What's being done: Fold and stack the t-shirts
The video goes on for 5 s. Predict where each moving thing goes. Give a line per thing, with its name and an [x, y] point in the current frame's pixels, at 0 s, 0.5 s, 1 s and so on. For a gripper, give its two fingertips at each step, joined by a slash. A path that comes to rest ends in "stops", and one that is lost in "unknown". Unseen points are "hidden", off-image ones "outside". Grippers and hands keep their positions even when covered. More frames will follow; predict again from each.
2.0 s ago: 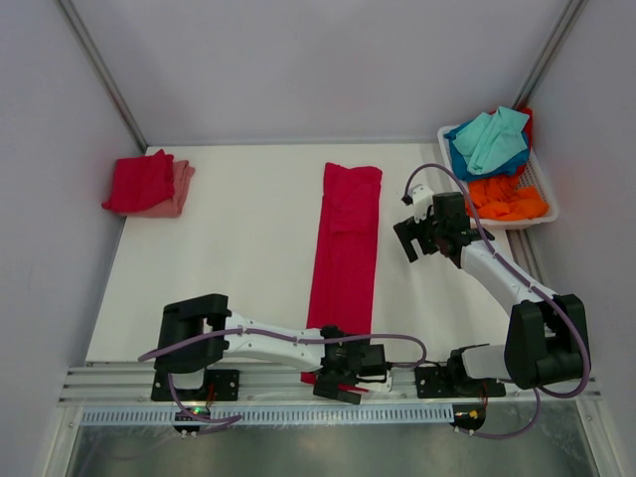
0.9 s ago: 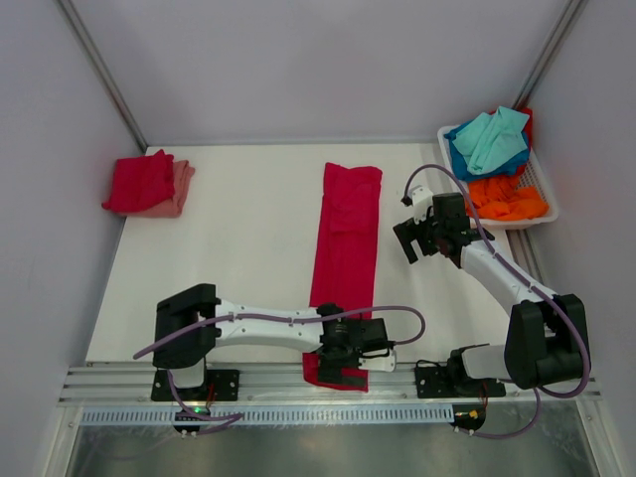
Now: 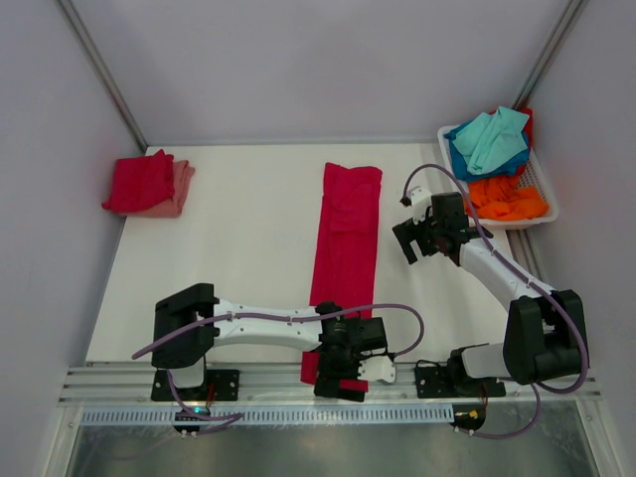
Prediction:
crimson t-shirt: [344, 275] [344, 275] [344, 275] [344, 275] [344, 279] [345, 281] [346, 267] [347, 250] [348, 245] [348, 240] [348, 237]
robot's left gripper: [333, 360]/[327, 397] [331, 347]/[327, 386] [334, 357]/[327, 394] [331, 368]/[325, 394] [328, 383]/[328, 383] [336, 368]/[336, 369] [348, 317]/[348, 317] [347, 278]/[347, 279] [356, 255]/[356, 256] [346, 239]/[347, 241] [331, 220]/[346, 246]
robot's right gripper: [405, 252]/[432, 236] [411, 246]/[441, 231] [413, 244]/[443, 229] [414, 244]/[444, 230] [414, 244]/[444, 230] [414, 245]/[444, 230] [414, 245]/[443, 230] [411, 246]/[441, 232] [415, 246]/[445, 233] [414, 245]/[445, 232] [406, 248]/[434, 234]

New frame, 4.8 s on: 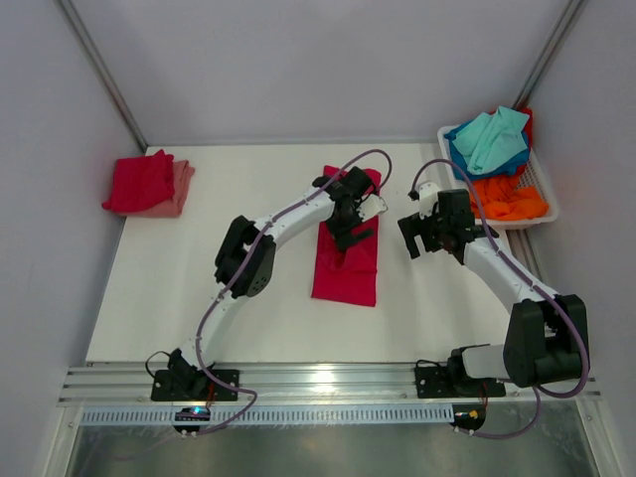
robot's left gripper: [329, 222]/[343, 249] [321, 186]/[341, 212] [287, 185]/[310, 199] [274, 187]/[297, 199] [273, 187]/[293, 200] [278, 203]/[294, 215] [282, 200]/[299, 213] [282, 204]/[299, 216] [280, 204]/[297, 216] [281, 209]/[298, 219] [282, 209]/[300, 220]
robot's right gripper: [408, 246]/[437, 233] [401, 252]/[428, 237] [376, 241]/[398, 219] [367, 207]/[391, 188] [372, 226]/[391, 203] [364, 242]/[377, 218] [356, 251]/[366, 229] [352, 248]/[361, 231] [357, 233]/[357, 233] [370, 222]/[370, 222] [377, 223]/[377, 223]

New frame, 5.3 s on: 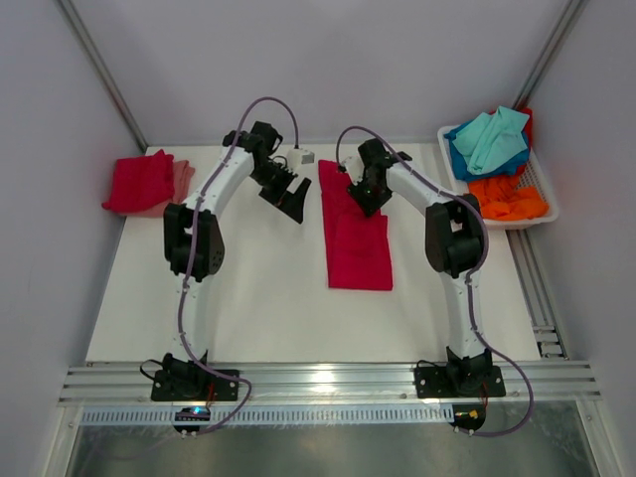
robot's left gripper: [285, 210]/[302, 222] [288, 212]/[306, 225] [310, 195]/[326, 200] [314, 219]/[329, 216] [325, 225]/[340, 227] [332, 223]/[347, 228] [340, 225]/[353, 231] [340, 235]/[340, 235] [321, 228]/[336, 236] [326, 231]/[335, 234] [328, 231]/[337, 235]
robot's right gripper: [366, 216]/[375, 209] [363, 211]/[377, 198] [363, 190]/[381, 178] [385, 231]/[405, 221] [383, 232]/[401, 222] [380, 235]/[398, 226] [377, 235]/[395, 225] [375, 233]/[393, 224] stops

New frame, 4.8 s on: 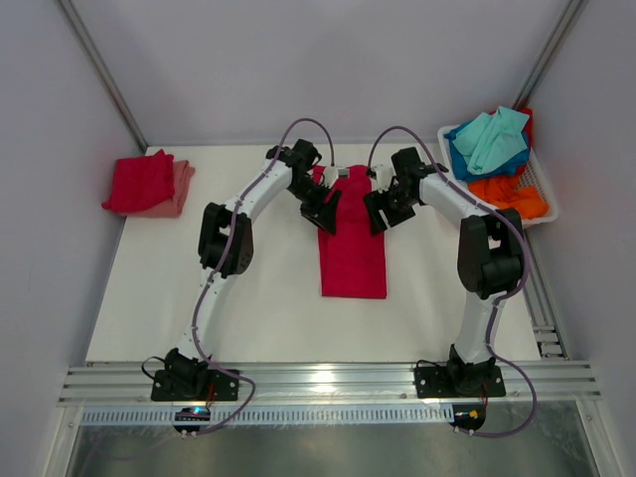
crimson t-shirt: [351, 234] [351, 234] [350, 233] [343, 232] [338, 229] [334, 226] stops
robot's left gripper: [327, 230]/[336, 234] [330, 237]/[335, 238] [331, 239]/[331, 239] [324, 228]/[324, 228] [321, 225]/[322, 225] [312, 217]/[313, 217] [310, 222]/[314, 224] [304, 222]/[310, 225] [299, 206]/[315, 213] stops
robot's right gripper: [372, 234]/[389, 226] [372, 234]/[389, 226] [371, 234]/[389, 226] [370, 233]/[387, 226] [369, 233]/[387, 225] [368, 234]/[385, 226] [364, 228]/[381, 220] [351, 224]/[366, 214] [348, 240]/[360, 228] [347, 251]/[359, 243] [345, 224]/[357, 214]

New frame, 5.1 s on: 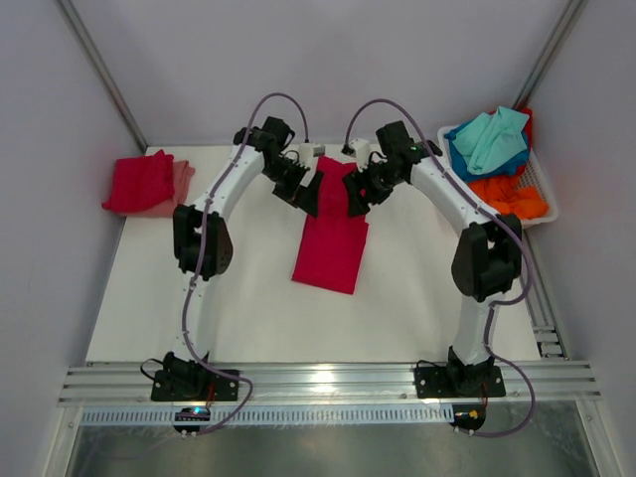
crimson t-shirt: [334, 226] [334, 226] [334, 226] [334, 226] [334, 226] [334, 226] [334, 226] [334, 226] [334, 226] [338, 237] [342, 248]
robot's left gripper: [299, 207]/[318, 216] [309, 210]/[319, 235] [321, 244]/[329, 270] [319, 215]/[330, 239] [295, 271]/[300, 301] [311, 260]/[315, 292] [313, 267]/[315, 299] [317, 262]/[319, 294] [320, 265]/[322, 285] [323, 278]/[323, 280] [327, 309]/[327, 311]
robot's right gripper: [349, 216]/[364, 203] [383, 219]/[405, 206] [385, 214]/[410, 203] [388, 205]/[415, 194] [389, 236]/[415, 223] [390, 230]/[417, 216] stops

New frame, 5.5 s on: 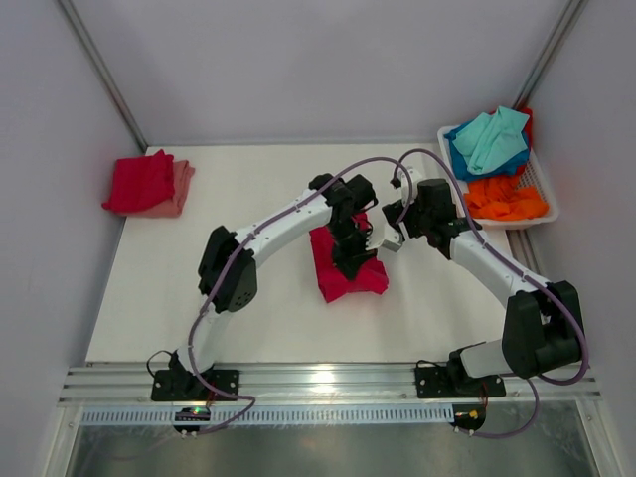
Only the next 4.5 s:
crimson t-shirt: [346, 259] [345, 248] [344, 236] [343, 223] [342, 206] [339, 191] [335, 178] [332, 171] [331, 165] [331, 163]
robot's left gripper: [352, 278]/[352, 280] [349, 250]/[349, 252] [335, 238]/[336, 239] [337, 215]/[337, 217] [332, 196]/[333, 198] [328, 179]/[329, 181] [321, 160]/[323, 161] [315, 145]/[316, 146] stops
robot's right gripper: [395, 229]/[422, 214] [397, 224]/[425, 211] [397, 225]/[425, 212] [393, 230]/[420, 217] [391, 231]/[418, 218] [389, 234]/[415, 222] [387, 238]/[413, 225] [383, 242]/[408, 230] [381, 246]/[405, 234] [379, 253]/[402, 241]

